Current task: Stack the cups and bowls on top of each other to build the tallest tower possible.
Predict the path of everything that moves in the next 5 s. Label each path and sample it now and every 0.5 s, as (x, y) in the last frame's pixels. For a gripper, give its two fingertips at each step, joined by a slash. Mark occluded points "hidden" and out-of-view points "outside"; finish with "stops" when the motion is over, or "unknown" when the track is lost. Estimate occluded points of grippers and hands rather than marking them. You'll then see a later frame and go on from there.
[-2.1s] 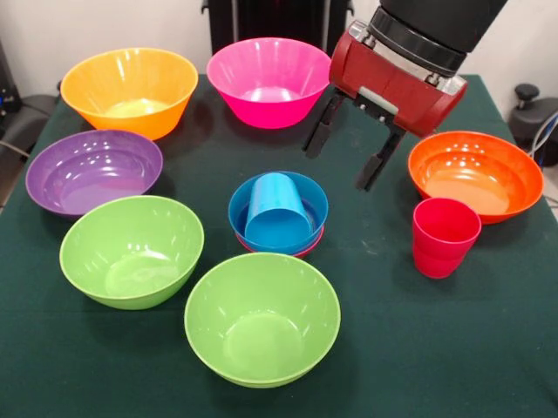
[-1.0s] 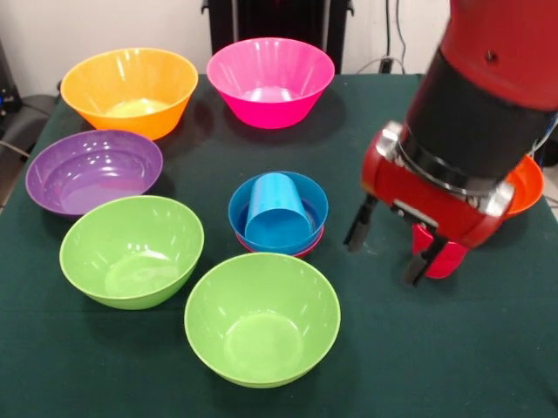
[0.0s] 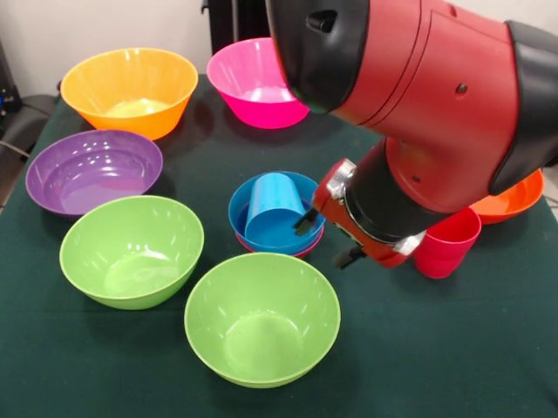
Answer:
light blue cup: (277, 212) (277, 212) (277, 212) (277, 212) (277, 212) (275, 211) (275, 201) stops
small pinkish-red bowl: (279, 226) (279, 226) (279, 226) (279, 226) (279, 226) (278, 225) (278, 218) stops
green bowl: (262, 320) (262, 320) (262, 320) (262, 320) (262, 320) (277, 315) (285, 304) stops
gripper: (334, 263)/(305, 239) (362, 281)/(332, 256) (392, 284)/(361, 259) (360, 274)/(332, 247) (311, 266)/(286, 238) (283, 259)/(261, 231) (284, 240)/(264, 212) (288, 232)/(268, 204) (284, 248)/(263, 219) (298, 266)/(274, 238) (321, 289)/(295, 262)

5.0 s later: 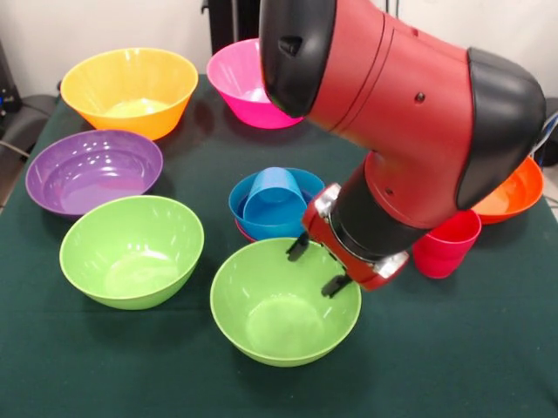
light blue cup: (275, 198) (275, 198) (275, 198) (275, 198) (275, 198) (275, 198) (271, 195) (265, 191) stops
small blue bowl: (277, 206) (277, 206) (277, 206) (277, 206) (277, 206) (277, 206) (274, 204) (271, 200) (269, 196) stops
gripper: (321, 289)/(296, 262) (320, 301)/(295, 275) (330, 289)/(304, 262) (355, 287)/(326, 259) (354, 268)/(325, 239) (329, 236)/(304, 207) (293, 220)/(272, 191) (272, 219)/(251, 191) (265, 220)/(244, 191) (265, 219)/(244, 191) (280, 212)/(258, 183)

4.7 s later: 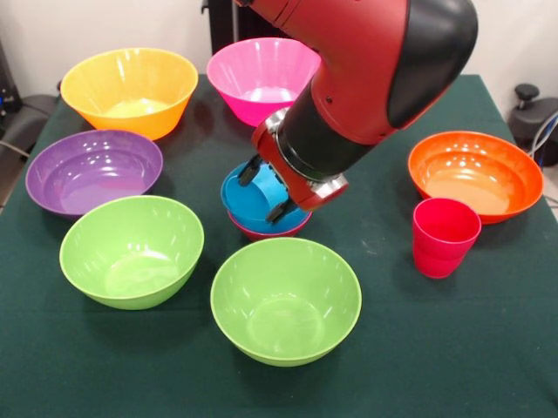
light blue cup: (264, 189) (264, 189) (264, 189) (264, 189) (264, 189) (264, 189) (263, 190) (263, 194) (282, 187) (312, 187) (325, 185)
small blue bowl: (269, 196) (269, 196) (269, 196) (269, 196) (269, 196) (269, 196) (269, 196) (269, 196) (282, 193) (308, 192) (319, 189)
small pinkish-red bowl: (270, 211) (270, 211) (270, 211) (270, 211) (270, 211) (270, 211) (270, 211) (270, 211) (281, 209) (295, 205) (301, 202)
gripper: (266, 218)/(245, 190) (294, 207)/(271, 178) (295, 201)/(271, 172) (243, 202)/(223, 171) (228, 205)/(210, 175) (233, 209)/(215, 180) (235, 210)/(218, 182) (252, 207)/(235, 179) (282, 198)/(267, 170) (304, 199)/(290, 171) (308, 201)/(293, 172)

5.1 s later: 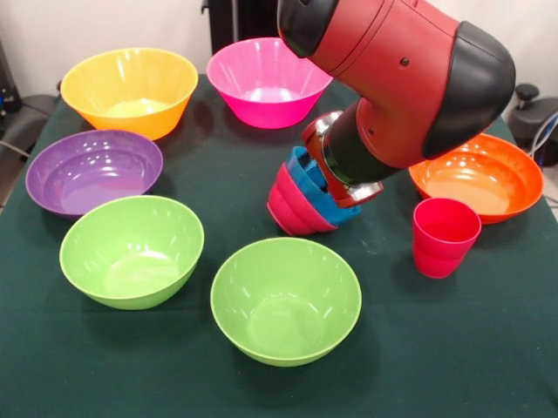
light blue cup: (327, 185) (320, 203) (266, 215) (223, 221) (174, 210) (123, 203) (135, 237) (197, 271) (249, 265) (264, 215) (269, 155)
small blue bowl: (320, 189) (310, 199) (253, 215) (210, 223) (166, 213) (127, 208) (146, 243) (196, 285) (222, 309) (214, 316) (214, 316)
small pinkish-red bowl: (302, 201) (287, 200) (233, 219) (194, 231) (167, 231) (144, 228) (168, 259) (205, 307) (219, 334) (213, 336) (213, 335)
green bowl: (286, 301) (286, 301) (281, 311) (277, 317) (277, 317) (277, 317) (281, 319) (317, 340) (350, 359) stops
green bowl: (132, 253) (132, 253) (113, 257) (91, 263) (57, 275) (30, 290) (15, 303) (10, 307) stops
shallow purple bowl: (94, 175) (94, 175) (94, 175) (94, 175) (92, 174) (80, 170) (74, 167) stops
gripper: (305, 196)/(295, 177) (291, 190)/(291, 190) (240, 207)/(240, 207) (191, 212)/(191, 212) (142, 192)/(142, 192) (84, 184)/(84, 184) (94, 227)/(94, 227) (168, 276)/(168, 276) (219, 259)/(219, 259) (228, 204)/(228, 204) (230, 153)/(230, 153)

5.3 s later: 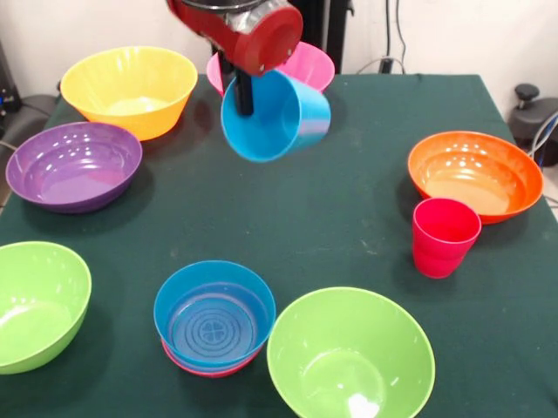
light blue cup: (274, 115) (276, 96) (284, 130) (279, 252) (281, 269) stops
gripper: (240, 101)/(240, 101) (245, 90)/(245, 90) (278, 98)/(257, 78) (298, 92)/(275, 72) (315, 74)/(289, 55) (274, 78)/(250, 58) (229, 129)/(208, 109) (256, 187)/(233, 167) (292, 217)/(266, 199) (283, 250)/(257, 232) (259, 279)/(234, 261)

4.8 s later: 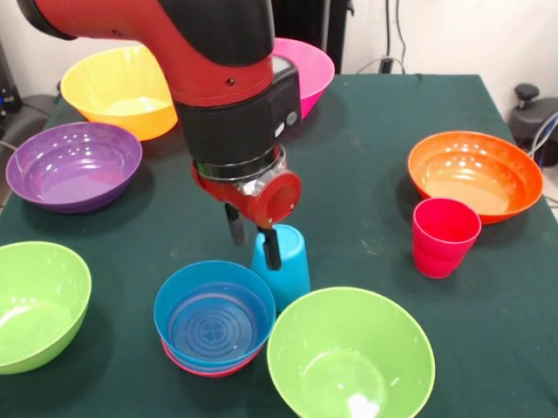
gripper: (272, 262)/(246, 244) (259, 285)/(233, 267) (280, 276)/(255, 260) (298, 269)/(270, 253) (306, 248)/(277, 232) (306, 242)/(277, 226) (323, 246)/(291, 231) (346, 251)/(312, 236) (324, 245)/(295, 228) (294, 237)/(266, 219) (287, 237)/(259, 218)

